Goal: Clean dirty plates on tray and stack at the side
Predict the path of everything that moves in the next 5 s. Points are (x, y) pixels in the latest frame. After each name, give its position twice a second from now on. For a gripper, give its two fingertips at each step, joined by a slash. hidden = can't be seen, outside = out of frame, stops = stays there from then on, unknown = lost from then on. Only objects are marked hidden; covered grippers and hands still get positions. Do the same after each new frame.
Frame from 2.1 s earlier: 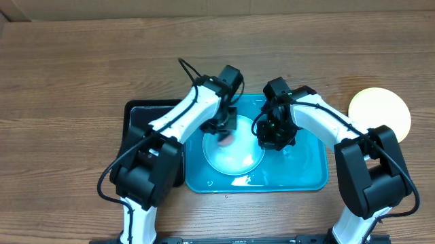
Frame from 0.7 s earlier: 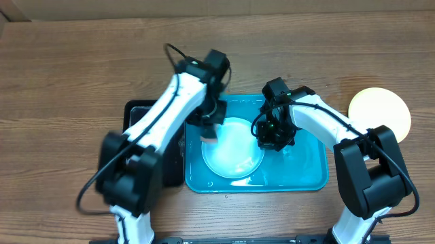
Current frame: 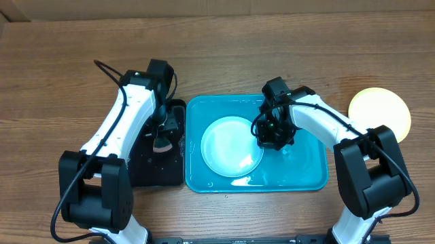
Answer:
light blue plate: (232, 146) (232, 146) (231, 144) (240, 141) (256, 138) (271, 134) (265, 126) (244, 113) (252, 103) (275, 97) (284, 95)
robot's left gripper: (159, 136)/(160, 136) (159, 144)/(164, 143) (150, 135)/(171, 130) (139, 119)/(174, 110) (139, 119)/(174, 110) (138, 119)/(174, 110) (138, 119)/(174, 110) (138, 120)/(173, 113) (138, 118)/(174, 110) stops
robot's right gripper: (262, 147)/(262, 147) (262, 147)/(262, 147) (262, 147)/(262, 147) (258, 123)/(258, 123) (260, 111)/(260, 111) (293, 121)/(293, 121) (294, 163)/(294, 163) (260, 132)/(260, 132) (295, 112)/(295, 112) (314, 99)/(314, 99) (318, 98)/(318, 98)

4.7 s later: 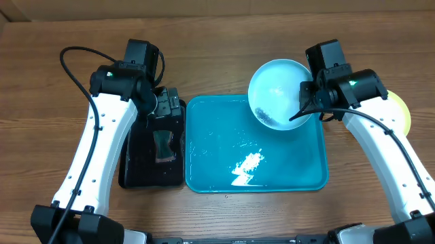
light blue plate: (283, 94) (284, 95) (290, 93) (295, 90) (300, 88) (298, 86) (294, 85) (290, 79) (296, 72) (296, 72) (295, 79)
robot's right gripper: (317, 98)/(317, 98) (317, 98)/(318, 98) (315, 97)/(315, 97) (317, 90)/(318, 90) (330, 80)/(330, 80) (312, 79)/(312, 79) (310, 76)/(310, 76) (299, 73)/(299, 73) (316, 62)/(316, 62) (311, 68)/(311, 68) (295, 102)/(296, 102)

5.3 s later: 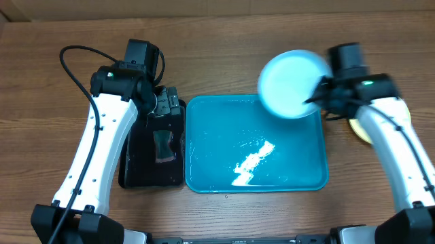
light blue plate: (295, 84) (392, 98) (387, 115) (380, 116) stops
robot's left gripper: (135, 115)/(171, 108) (135, 116)/(171, 109) (135, 116)/(171, 108) (136, 114)/(171, 106) (130, 102)/(167, 94) (75, 118)/(122, 100) (12, 242)/(64, 215) outside/(53, 236) outside/(56, 237) stops
robot's right gripper: (330, 100)/(331, 100) (409, 127)/(409, 127) (404, 139)/(405, 142) (395, 126)/(413, 155) (379, 98)/(404, 123) (317, 84)/(351, 91) (300, 86)/(335, 89) (299, 86)/(334, 89) (299, 86)/(334, 89) (295, 78)/(329, 81) (285, 78)/(316, 81)

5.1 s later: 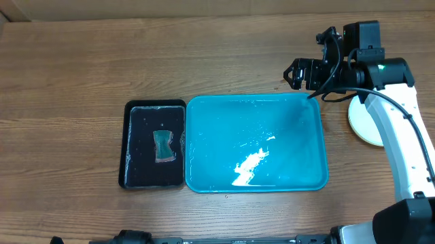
robot's right gripper: (285, 76)/(315, 79) (283, 69)/(313, 71) (301, 40)/(338, 36) (324, 91)/(366, 78) (326, 143)/(368, 128) (319, 141)/(355, 126) (315, 137)/(347, 128) (309, 140)/(339, 136) stops

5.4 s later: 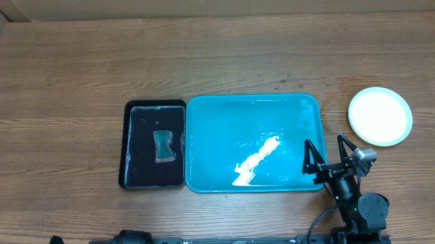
robot's left gripper: outside/(56, 236) (7, 204)/(50, 176) (51, 163)/(85, 145) (73, 146)/(104, 134) (84, 139)/(115, 131) (97, 137)/(127, 132) (118, 145)/(150, 140) (117, 148)/(147, 140) stops

